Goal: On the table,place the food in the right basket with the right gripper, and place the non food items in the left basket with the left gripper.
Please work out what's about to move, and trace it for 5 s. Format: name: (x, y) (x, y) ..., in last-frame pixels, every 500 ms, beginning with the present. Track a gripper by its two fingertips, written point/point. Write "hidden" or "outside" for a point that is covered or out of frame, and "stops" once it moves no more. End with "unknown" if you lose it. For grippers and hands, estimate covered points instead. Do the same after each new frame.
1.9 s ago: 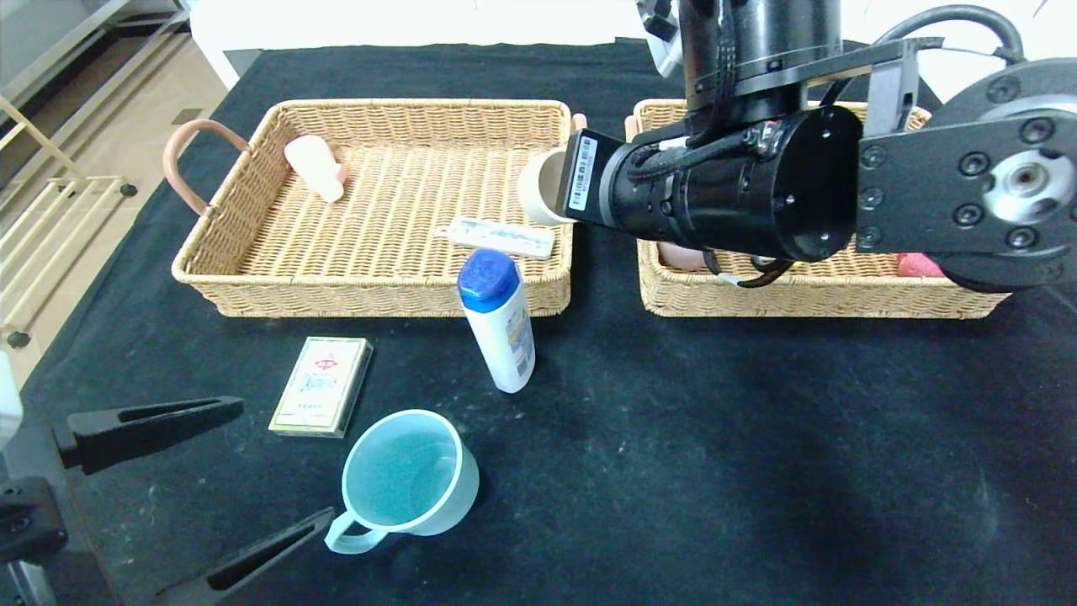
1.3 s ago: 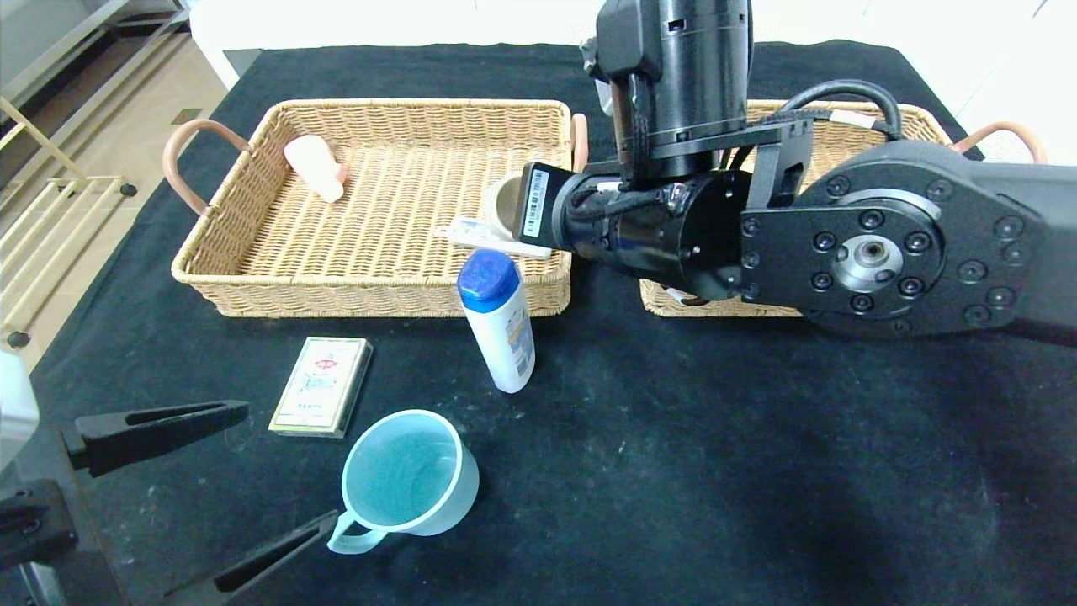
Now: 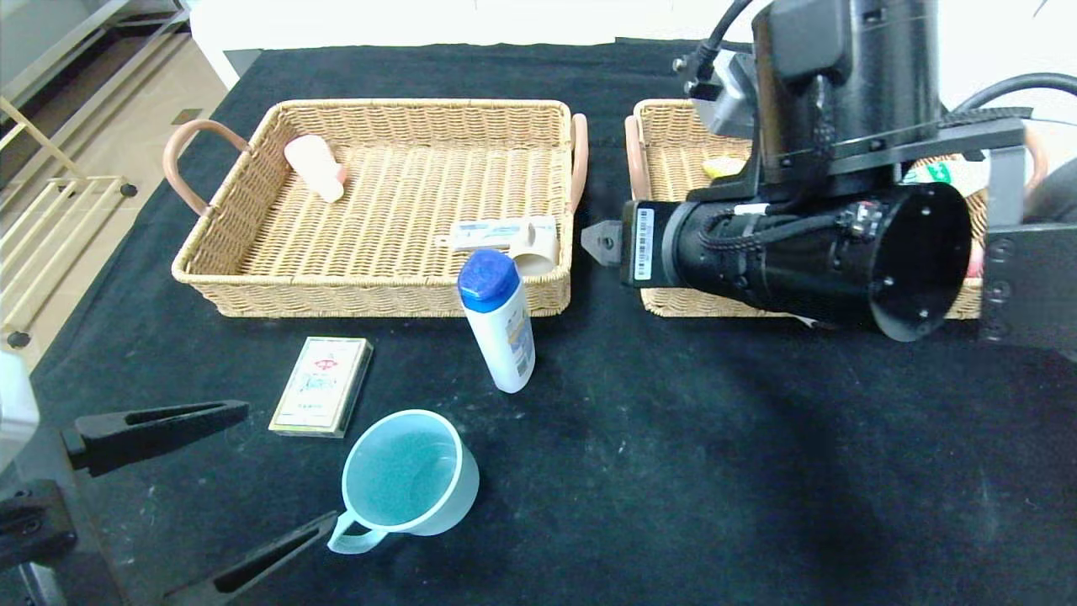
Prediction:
left gripper: (249, 407)/(338, 513) (230, 404)/(322, 515) (221, 419)/(314, 526) (187, 395)/(294, 481) (198, 382)/(305, 443) (253, 395)/(354, 446) (322, 406)/(405, 451) (348, 420)/(420, 464) (357, 428)/(410, 463) (365, 436)/(399, 461) (372, 444)/(389, 460)
right gripper: (608, 200)/(581, 239) (724, 296)/(669, 343) (802, 353)/(759, 436) (833, 371)/(797, 463) (846, 375)/(808, 459) (843, 379)/(802, 461) (837, 381)/(799, 462) (835, 382)/(796, 463) (832, 386)/(794, 466) stops

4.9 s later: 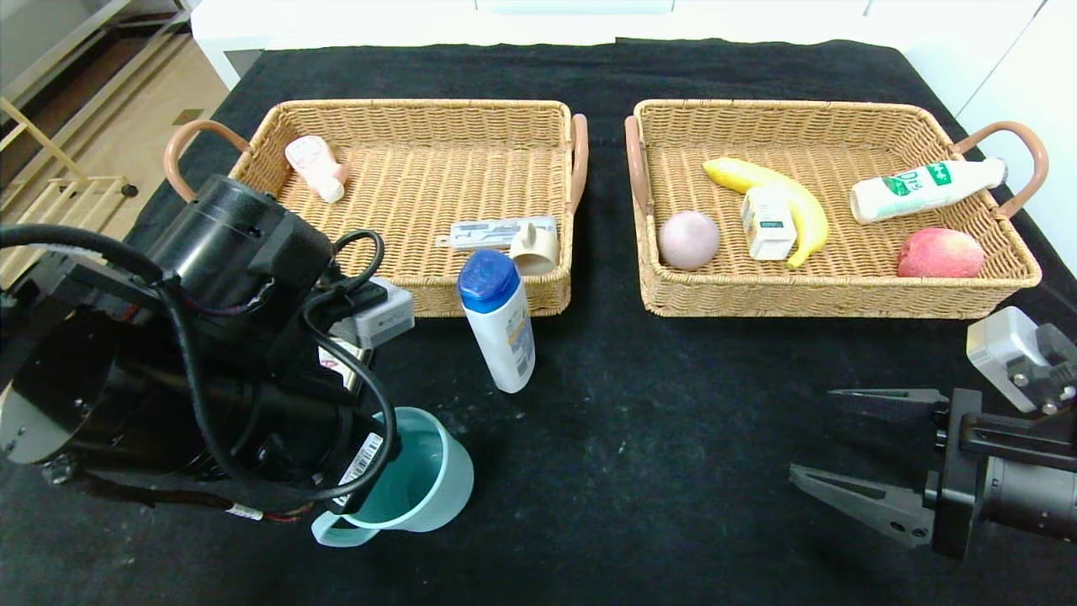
teal mug: (402, 475) (403, 486) (404, 497) (372, 437) (347, 341) (345, 247) (357, 167) (387, 150) (403, 152) (406, 179) (407, 193)
left gripper: (372, 443)/(389, 460) (375, 449)/(392, 465) (379, 456)/(395, 471) (351, 397)/(366, 412) (324, 311)/(337, 323) (319, 227)/(330, 237) (328, 153)/(338, 163) (358, 138)/(369, 147) (381, 131)/(395, 141) (400, 133)/(422, 148) (400, 131)/(436, 151)

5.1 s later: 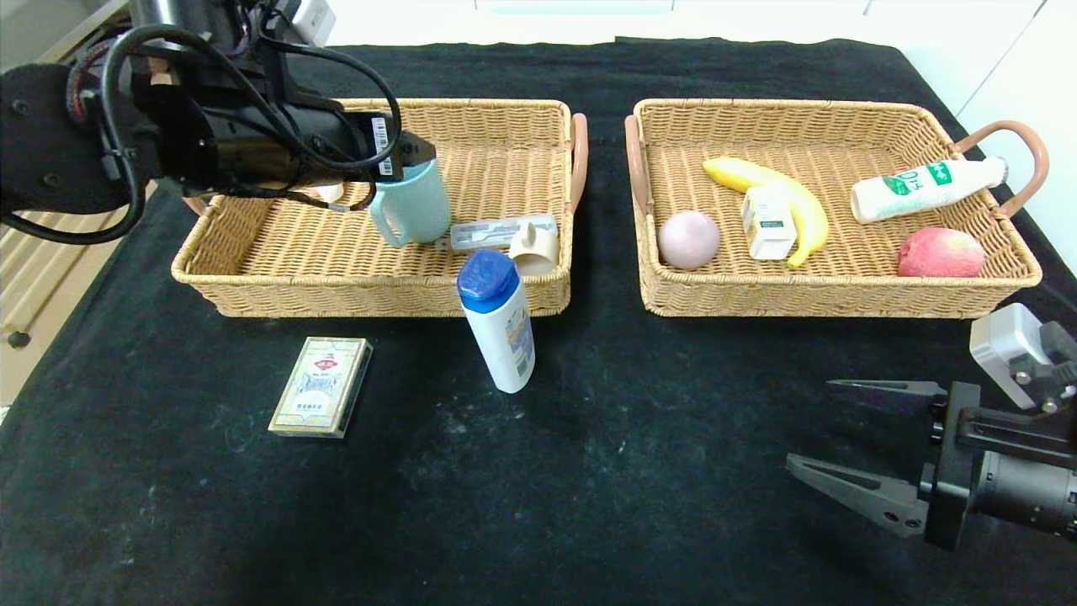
left gripper: (397, 130)/(436, 151) (383, 137)/(425, 163) (375, 172)/(421, 202) (332, 264)/(394, 299) (348, 306)/(432, 346) (396, 326)/(494, 370) (451, 306)/(540, 345) (479, 294)/(563, 328) (490, 286)/(570, 313) (498, 293)/(553, 317) (498, 298)/(542, 320)
right gripper: (826, 382)/(786, 461) (824, 384)/(786, 465) (823, 387)/(784, 468) (820, 389)/(781, 471) (815, 393)/(779, 474) stops

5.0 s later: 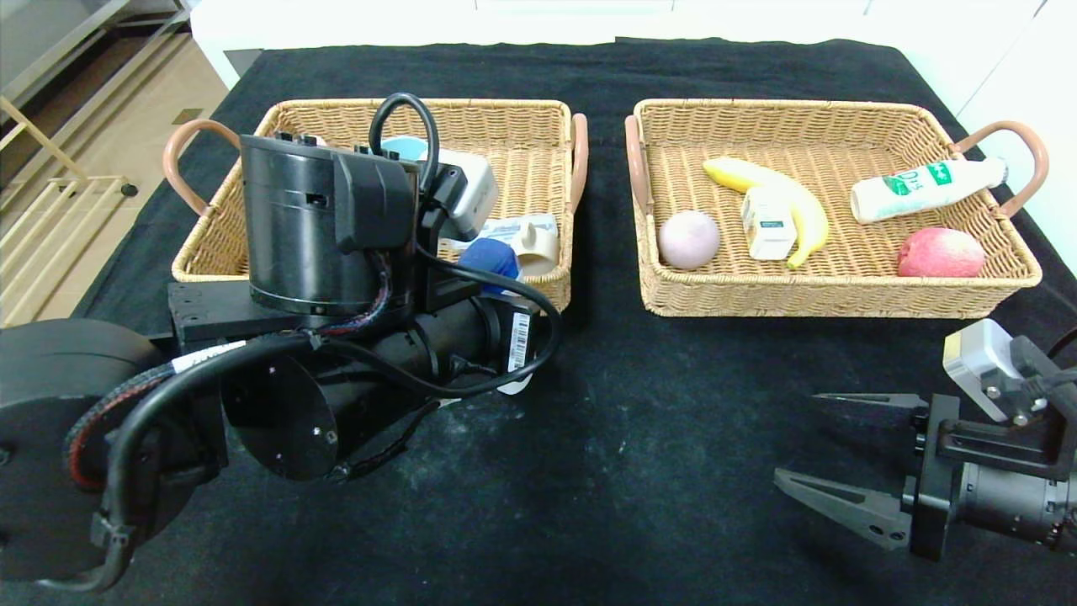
white bottle with blue cap: (498, 315) (498, 316) (465, 296) (423, 271) (382, 165) (417, 127) (440, 139) (452, 158) (464, 180) (473, 205) (482, 245)
left gripper: (498, 298)/(542, 320) (498, 302)/(540, 323) (467, 278)/(508, 296) (428, 246)/(469, 262) (389, 142)/(429, 152) (418, 109)/(457, 116) (439, 119)/(476, 127) (450, 133)/(489, 143) (459, 145)/(504, 156) (436, 155)/(504, 176) (401, 189)/(468, 218)
right gripper: (809, 396)/(774, 476) (811, 397)/(775, 476) (815, 394)/(780, 475) (821, 389)/(786, 473) (827, 384)/(790, 470) (833, 379)/(794, 465) stops

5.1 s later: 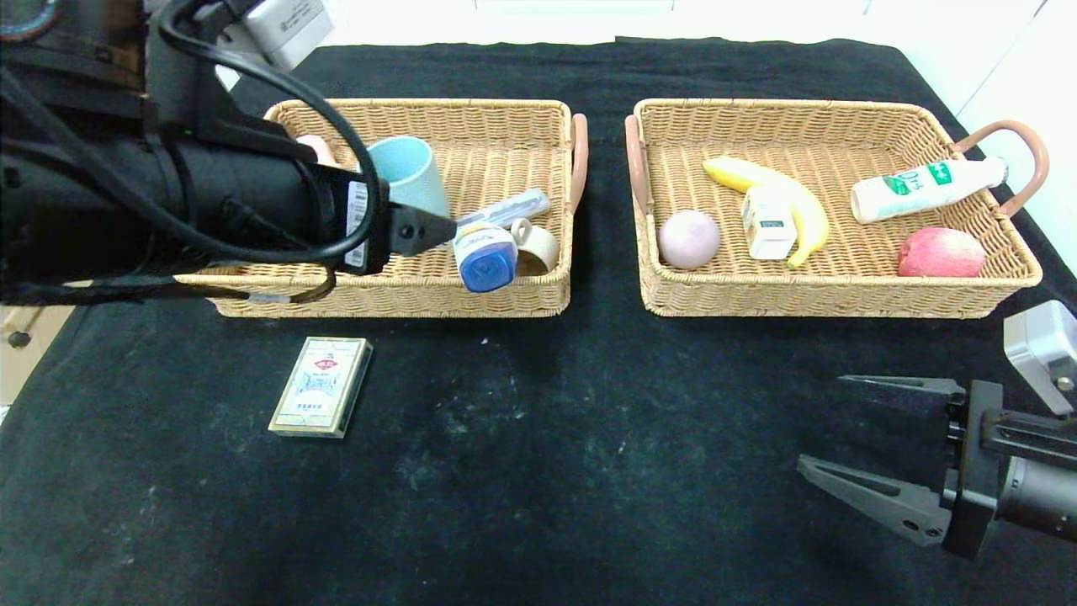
playing card box: (321, 387) (321, 387) (321, 387) (321, 387) (321, 387) (321, 387) (325, 388) (325, 387) (323, 383) (312, 343) (292, 262)
left gripper: (392, 199)/(458, 229) (307, 299)/(371, 333) (275, 344)/(336, 380) (282, 358)/(342, 393) (301, 364)/(366, 396) (310, 363)/(375, 392) (311, 367)/(369, 391) (310, 367)/(366, 389) (309, 364)/(364, 385) (300, 326)/(355, 347) (283, 248)/(336, 267)

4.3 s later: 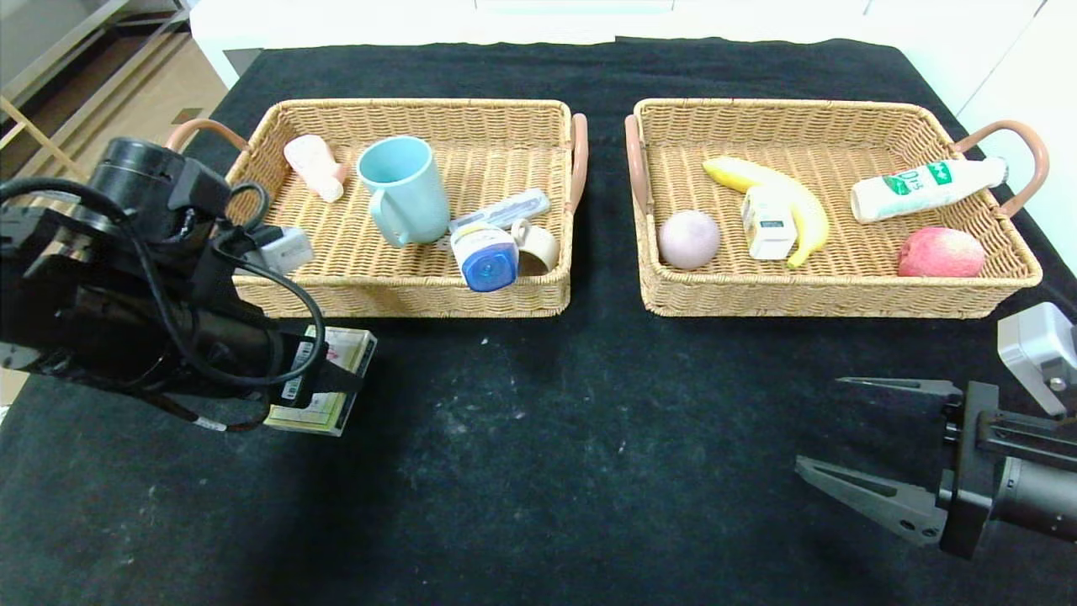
playing card box: (321, 380) (302, 300) (282, 219) (273, 158) (308, 175) hidden hidden hidden hidden hidden hidden
left gripper: (308, 362)/(363, 384) (291, 284)/(345, 304) (274, 207)/(326, 224) (264, 145)/(315, 161) (282, 147)/(332, 165) (291, 148)/(343, 169) (291, 149)/(346, 171) (241, 164)/(297, 188) (190, 178)/(247, 204) outside outside
right gripper: (835, 380)/(794, 463) (836, 379)/(795, 461) (837, 377)/(796, 459) (838, 375)/(796, 458) (838, 374)/(797, 458) (839, 372)/(798, 457) (841, 372)/(799, 455) (894, 365)/(849, 444) (947, 359)/(899, 433) outside outside

